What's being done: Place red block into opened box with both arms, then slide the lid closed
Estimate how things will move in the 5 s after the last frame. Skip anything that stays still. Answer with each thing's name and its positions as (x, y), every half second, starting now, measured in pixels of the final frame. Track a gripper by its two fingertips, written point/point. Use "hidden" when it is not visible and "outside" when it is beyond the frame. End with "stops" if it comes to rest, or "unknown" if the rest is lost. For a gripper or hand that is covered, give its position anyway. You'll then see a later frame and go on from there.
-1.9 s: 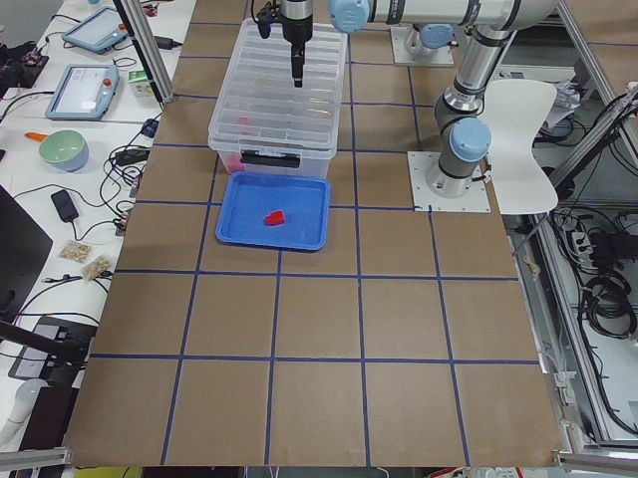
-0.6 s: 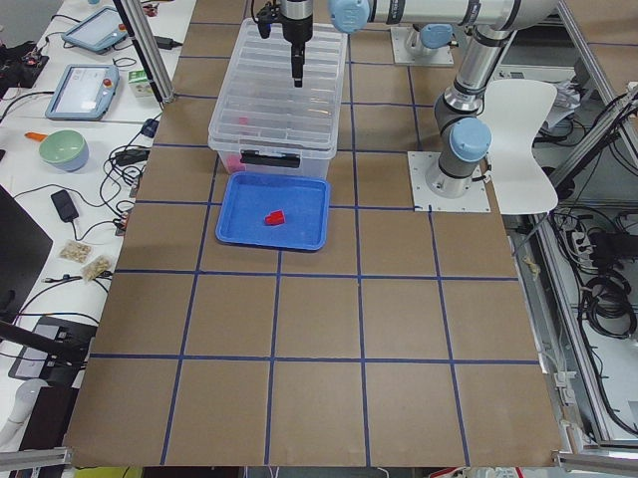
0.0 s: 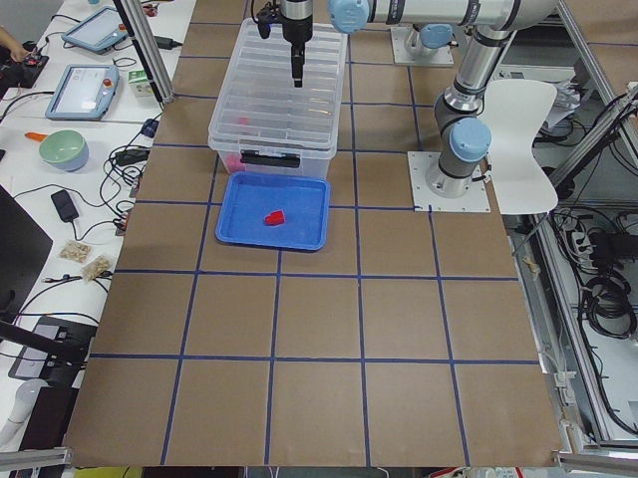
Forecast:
clear ribbed box lid: (283, 85) (283, 85) (283, 85) (283, 85) (283, 84) (283, 81) (284, 75) (285, 68) (286, 60) (287, 53) (288, 47)
robot's left gripper: (299, 87)/(300, 67) (299, 87)/(300, 67) (299, 87)/(300, 67) (299, 87)/(300, 67) (299, 87)/(300, 67) (299, 87)/(300, 67) (299, 87)/(300, 67) (299, 87)/(300, 68) (294, 111)/(294, 90) (283, 172)/(283, 147) (275, 211)/(275, 186)
robot's right gripper: outside (304, 5)/outside (299, 18)/(300, 7) (296, 25)/(297, 15) (295, 28)/(296, 17) (294, 27)/(295, 16) (293, 24)/(293, 13) (292, 18)/(292, 7) (291, 12)/(291, 1) (292, 5)/outside outside

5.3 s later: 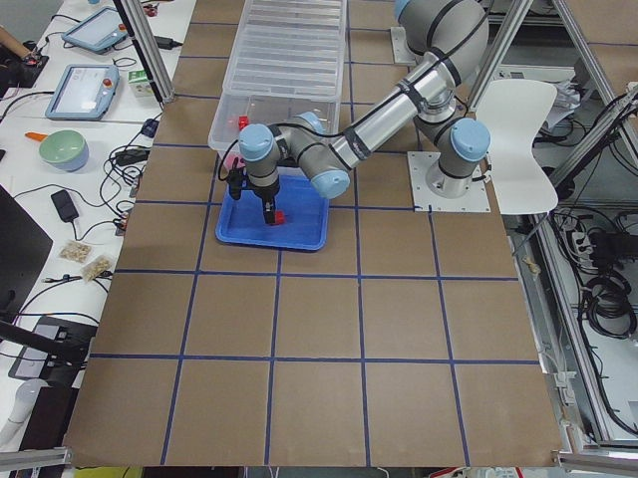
red block: (275, 218) (275, 218) (275, 218) (275, 213) (271, 190) (275, 165) (283, 138) (288, 132) (292, 139) (294, 144) (296, 147)
robot's left gripper: (273, 220)/(272, 196) (273, 229)/(271, 205) (281, 227)/(278, 210) (277, 223)/(276, 214) (274, 209)/(273, 200) (275, 154)/(275, 145) (285, 129)/(286, 121) (291, 138)/(292, 130) (295, 145)/(296, 138) (298, 151)/(299, 144) (299, 154)/(300, 147)

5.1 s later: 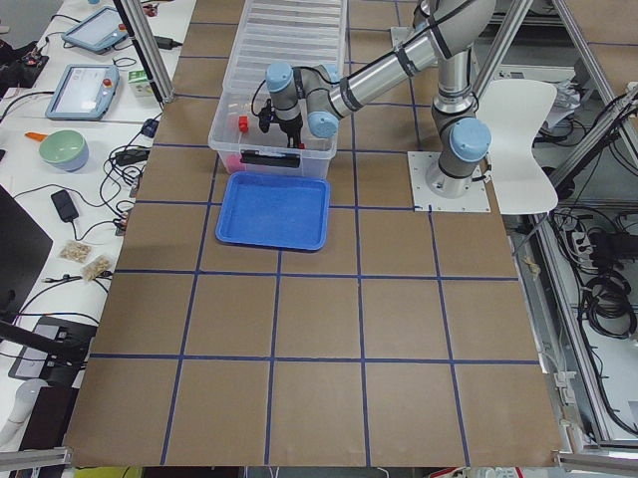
clear ribbed box lid: (289, 43) (289, 43) (289, 43) (289, 43) (289, 43) (289, 43) (289, 43) (289, 44) (288, 46) (288, 52) (287, 61)
robot's left gripper: (299, 155)/(300, 147) (296, 154)/(297, 142) (288, 135)/(290, 118) (289, 103)/(291, 83) (293, 81)/(296, 62) stops
robot's right gripper: outside outside outside outside outside outside outside outside outside (307, 3)/outside (306, 10)/outside

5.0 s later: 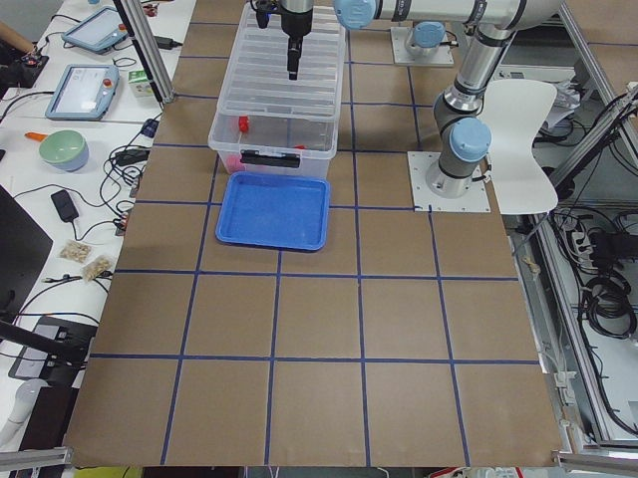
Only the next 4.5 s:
clear ribbed box lid: (287, 61) (286, 67) (286, 73) (285, 77) stops
robot's right gripper: (306, 10)/outside (306, 17)/(309, 3) (307, 21)/(309, 6) (307, 22)/(309, 8) (307, 23)/(309, 9) (307, 24)/(309, 10) (304, 8)/outside outside outside outside

